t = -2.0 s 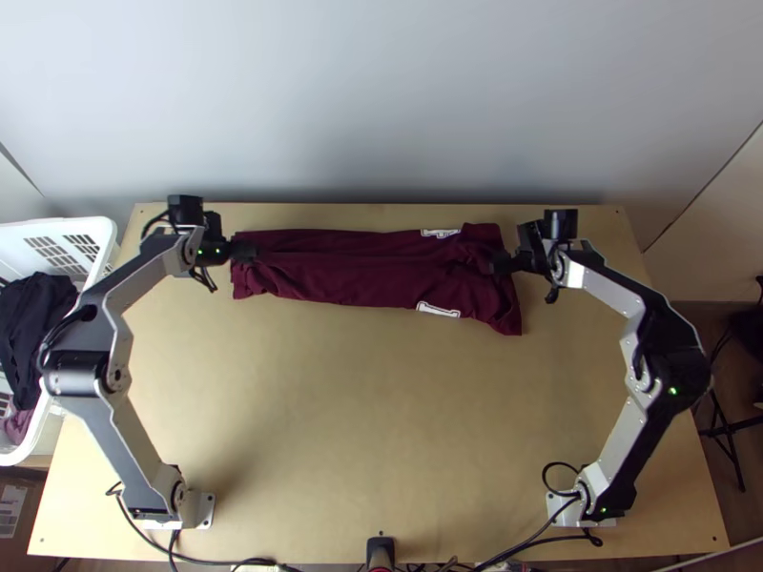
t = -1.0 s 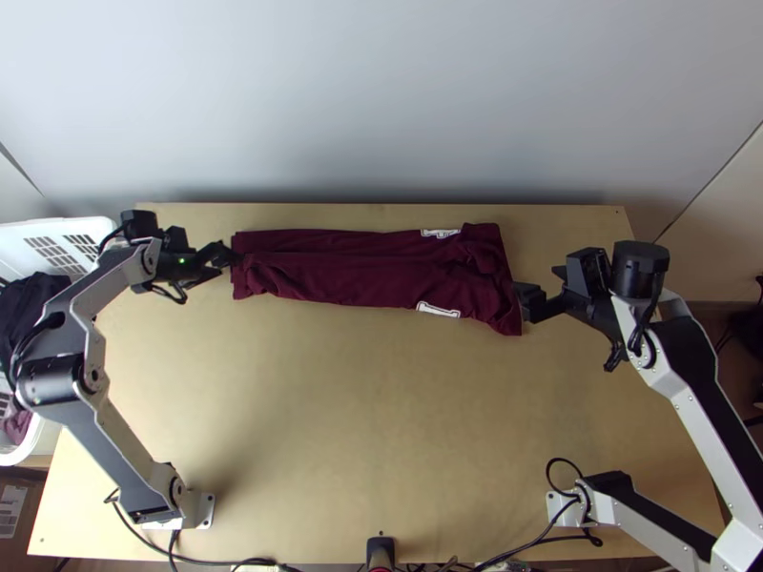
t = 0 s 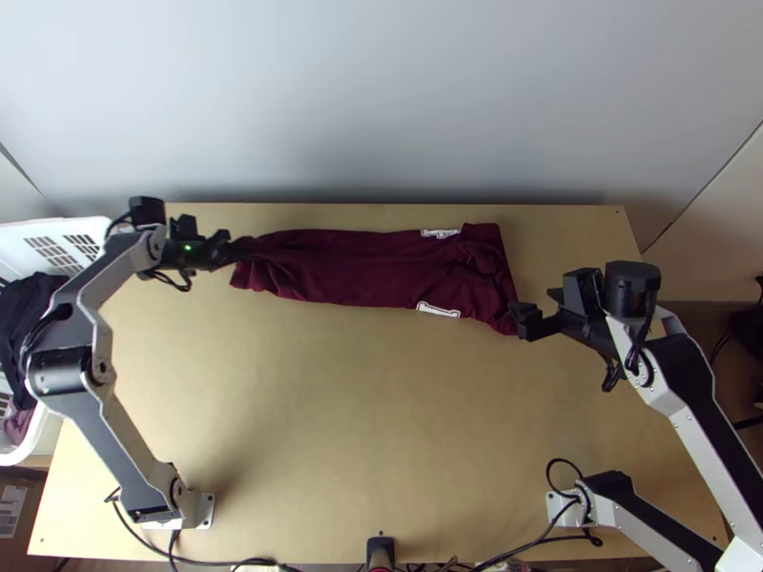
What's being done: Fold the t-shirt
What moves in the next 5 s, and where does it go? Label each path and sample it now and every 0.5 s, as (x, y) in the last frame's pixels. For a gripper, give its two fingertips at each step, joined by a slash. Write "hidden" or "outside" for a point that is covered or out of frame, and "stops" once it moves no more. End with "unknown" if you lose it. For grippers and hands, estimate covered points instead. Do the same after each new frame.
maroon t-shirt: (386, 270) (391, 268) (412, 268) (427, 269) (440, 271) (446, 273) (447, 273) (448, 272) (451, 270) (455, 267) (472, 260)
robot's left gripper: (247, 255)/(247, 255) (266, 234)/(267, 234) (328, 232)/(328, 232) (394, 237)/(395, 237) (451, 243)/(451, 243) (472, 245)/(500, 246) (419, 204)/(451, 203) (358, 198)/(393, 203) (338, 200)/(374, 206) (324, 200)/(361, 205) (309, 209)/(346, 213)
robot's right gripper: (504, 305)/(546, 292) (501, 320)/(542, 308) (501, 331)/(541, 321) (500, 337)/(539, 329) (498, 342)/(536, 336) (496, 350)/(534, 345) (498, 342)/(533, 341) (499, 314)/(529, 321) (482, 280)/(508, 291) (443, 273)/(454, 276) (489, 255)/(494, 256)

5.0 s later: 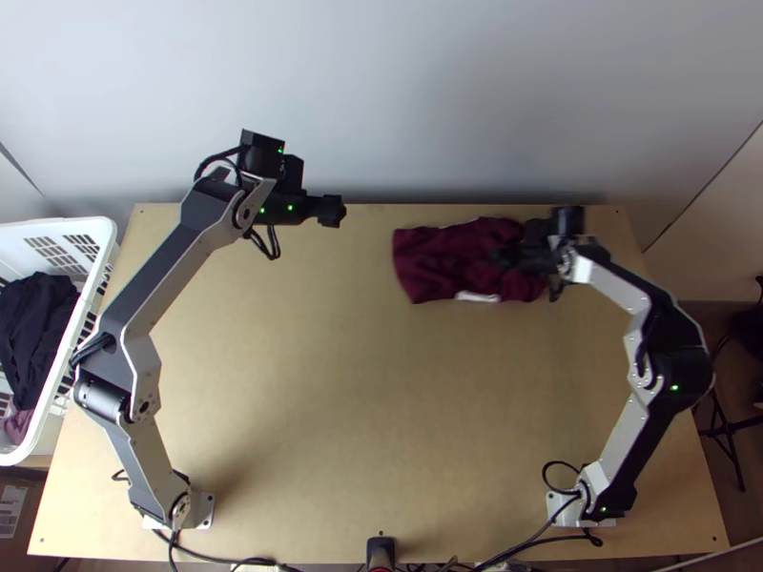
maroon t-shirt: (472, 260) (536, 249) (591, 261) (590, 291) (591, 308) (592, 311) (593, 311) (593, 311) (593, 310) (598, 304) (602, 291)
robot's left gripper: (309, 209)/(346, 213) (294, 215)/(331, 218) (282, 220)/(318, 224) (273, 224)/(309, 227) (266, 225)/(302, 227) (264, 220)/(300, 221) (257, 224)/(293, 224) (250, 232)/(286, 230) (240, 228)/(276, 225) (242, 228)/(278, 224) (247, 228)/(282, 225)
robot's right gripper: (489, 255)/(494, 256) (556, 246)/(562, 247) (615, 272)/(620, 275) (612, 323)/(618, 326) (594, 330)/(628, 340) (635, 318)/(676, 325) (646, 288)/(661, 289) (562, 281)/(562, 281) (541, 296)/(541, 296) (562, 269)/(562, 269) (596, 241)/(596, 241)

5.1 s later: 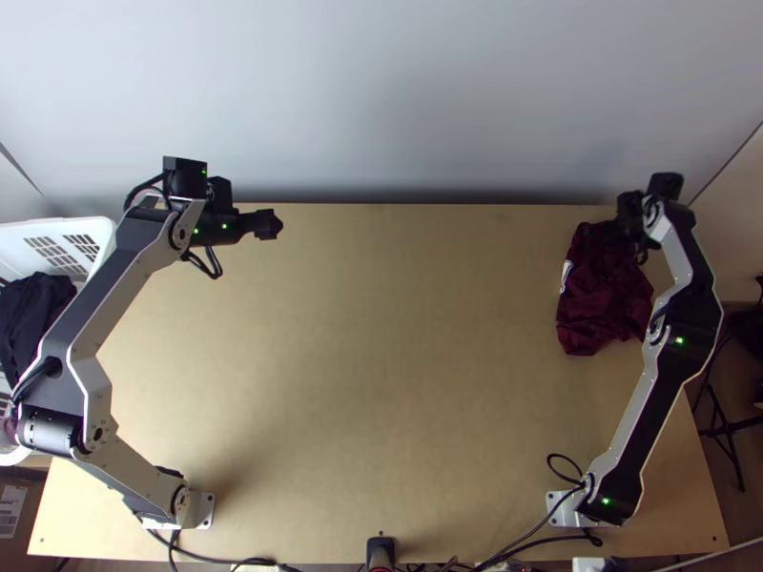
maroon t-shirt: (603, 288) (603, 288) (603, 288) (603, 288) (605, 285) (609, 270) (613, 254) stops
robot's left gripper: (248, 229)/(283, 226) (249, 233)/(284, 230) (254, 236)/(289, 232) (254, 239)/(289, 236) (251, 236)/(286, 231) (243, 234)/(278, 229) (243, 233)/(278, 228) (242, 233)/(277, 228) (216, 252)/(253, 249) (188, 292)/(226, 291) (172, 315)/(212, 319)
robot's right gripper: (603, 231)/(603, 231) (608, 201)/(608, 201) (637, 237)/(637, 237) (611, 309)/(611, 309) (596, 326)/(596, 326) (601, 298)/(601, 298) (607, 270)/(607, 270) (600, 292)/(623, 292) (578, 311)/(614, 307) (572, 309)/(613, 311) (571, 340)/(615, 334)

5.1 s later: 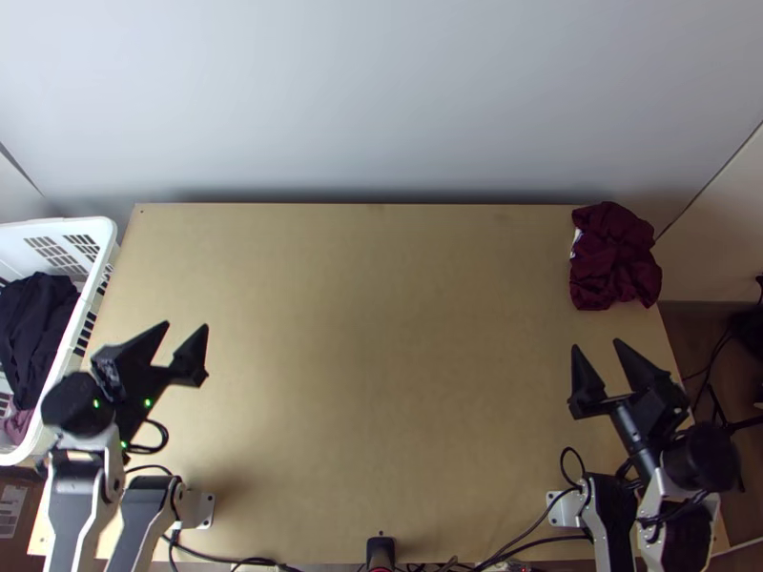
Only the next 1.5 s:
robot's left gripper: (170, 322)/(211, 326) (170, 347)/(211, 352) (163, 348)/(206, 352) (164, 353)/(207, 355)
robot's right gripper: (569, 345)/(613, 338) (560, 353)/(604, 347) (567, 359)/(612, 360) (569, 360)/(614, 362)

